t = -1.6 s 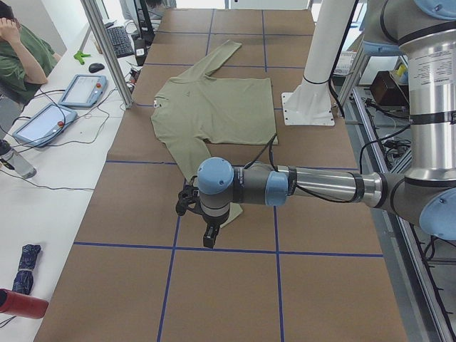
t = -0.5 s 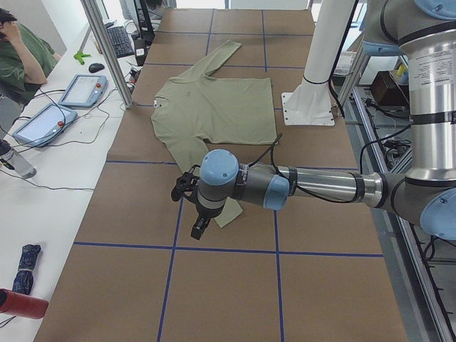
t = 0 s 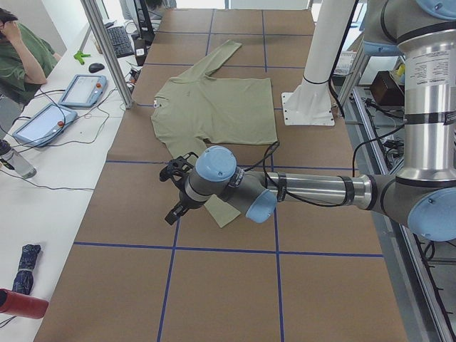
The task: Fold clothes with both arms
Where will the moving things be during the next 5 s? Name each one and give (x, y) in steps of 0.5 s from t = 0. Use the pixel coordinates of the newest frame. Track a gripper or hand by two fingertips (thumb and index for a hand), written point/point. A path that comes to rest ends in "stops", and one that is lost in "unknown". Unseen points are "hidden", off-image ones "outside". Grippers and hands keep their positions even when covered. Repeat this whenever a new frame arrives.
person's raised hand: (6, 27)/(0, 21) (6, 27)/(0, 21) (6, 27)/(1, 21) (6, 27)/(1, 22) (6, 28)/(1, 23) (6, 28)/(1, 23) (6, 28)/(1, 22) (6, 27)/(1, 20) (8, 26)/(3, 19) (12, 25)/(6, 18) (15, 24)/(9, 17)
robot's right gripper: outside (226, 1)/outside (225, 12)/(226, 8) (225, 24)/(227, 21) (224, 34)/(225, 31) (226, 40)/(227, 37) (227, 42)/(228, 39) (228, 43)/(229, 40) (228, 43)/(229, 41) (227, 42)/(227, 42) (224, 38)/(224, 38)

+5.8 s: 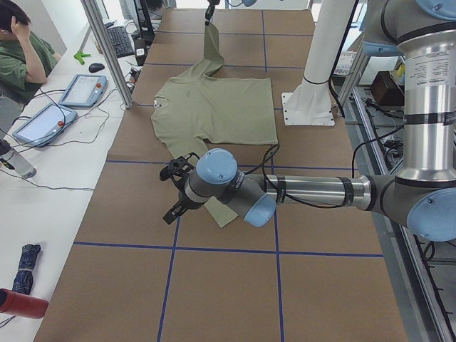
robot's left gripper: (170, 218)/(190, 201) (170, 218)/(190, 201) (169, 218)/(189, 201) (169, 218)/(189, 200) (169, 218)/(189, 201) (168, 216)/(188, 199) (168, 222)/(189, 207) (181, 214)/(198, 196) (209, 200)/(221, 183) (225, 201)/(235, 186) (230, 210)/(240, 196)
robot's right gripper: (200, 26)/(201, 26) (172, 52)/(172, 52) (173, 86)/(173, 85) (178, 97)/(178, 96) (181, 103)/(184, 100) (175, 99)/(182, 93) (165, 69)/(173, 59) (180, 37)/(182, 29) (199, 18)/(197, 11) (208, 14)/(206, 8) (209, 15)/(208, 8)

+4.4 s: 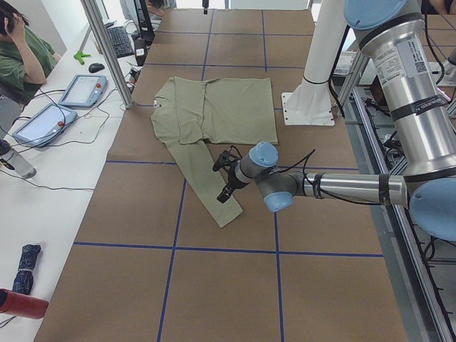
olive green long-sleeved shirt: (211, 125) (211, 125) (211, 125) (211, 125) (211, 125) (211, 125) (211, 124) (210, 122) (211, 118) (212, 114) (212, 112)
robot's left gripper: (222, 199)/(233, 184) (229, 209)/(240, 194) (231, 214)/(242, 200) (232, 214)/(242, 203) (234, 213)/(240, 207) (236, 211)/(238, 208) (235, 204)/(235, 204) (212, 179)/(212, 179) (180, 134)/(180, 134) (164, 94)/(164, 94) (173, 74)/(173, 74)

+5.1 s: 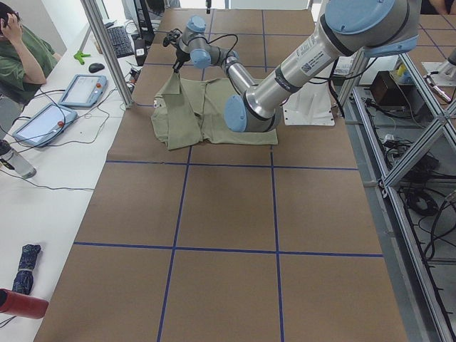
robot's left gripper: (177, 72)/(177, 72) (193, 67)/(193, 66) (194, 71)/(198, 66) (182, 81)/(192, 72) (164, 108)/(178, 100) (158, 134)/(175, 125) (161, 138)/(177, 128) stops
robot's right gripper: (209, 14)/(207, 8) (208, 14)/(207, 7) (208, 13)/(207, 7) (201, 19)/(201, 12) (192, 48)/(194, 38) (189, 78)/(192, 67) (192, 93)/(193, 83) (194, 96)/(194, 87) (194, 98)/(194, 90) (194, 99)/(195, 92) (194, 96)/(194, 96)

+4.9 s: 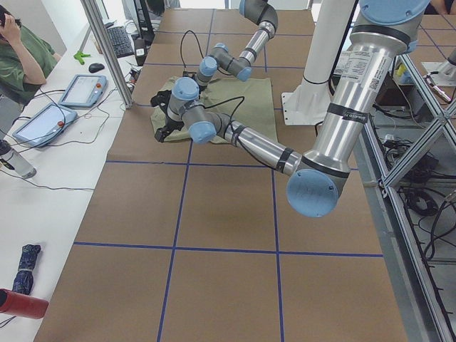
robot's left gripper: (161, 141)/(178, 130) (162, 140)/(178, 130) (162, 140)/(178, 129) (162, 138)/(178, 127) (163, 137)/(179, 126) (168, 132)/(182, 118) (200, 122)/(206, 105) (235, 123)/(235, 105) (263, 134)/(260, 118) (270, 142)/(266, 130) (273, 144)/(268, 132)
robot's right gripper: (194, 96)/(194, 96) (194, 95)/(194, 94) (193, 83)/(193, 83) (189, 75)/(189, 75) (187, 79)/(187, 75) (191, 77)/(191, 67) (213, 58)/(217, 53) (237, 56)/(242, 55) (253, 60)/(258, 59) stops

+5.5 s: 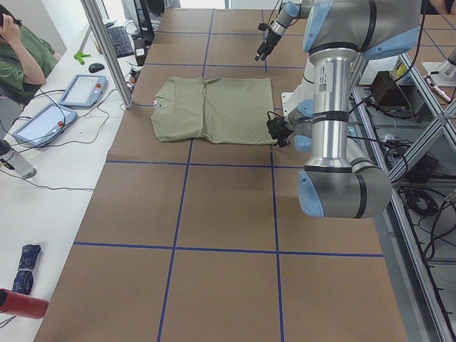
person's raised hand: (13, 21)/(4, 14) (12, 21)/(4, 15) (11, 22)/(3, 15) (11, 22)/(4, 15) (17, 22)/(10, 14) (22, 22)/(16, 13) (26, 21)/(20, 12) (25, 21)/(19, 13) (21, 23)/(14, 15) (16, 25)/(8, 17) (11, 27)/(2, 20)
robot's left gripper: (274, 144)/(270, 133) (274, 145)/(270, 133) (275, 145)/(271, 133) (275, 142)/(273, 137) (276, 139)/(275, 138) (274, 130)/(274, 130) (274, 123)/(274, 123) stops
robot's right gripper: (256, 61)/(261, 61) (256, 61)/(262, 61) (256, 61)/(262, 61) (256, 61)/(262, 61) (256, 63)/(262, 62) (257, 65)/(262, 64) (260, 72)/(265, 71) (262, 77)/(267, 75) (263, 79)/(268, 77) stops

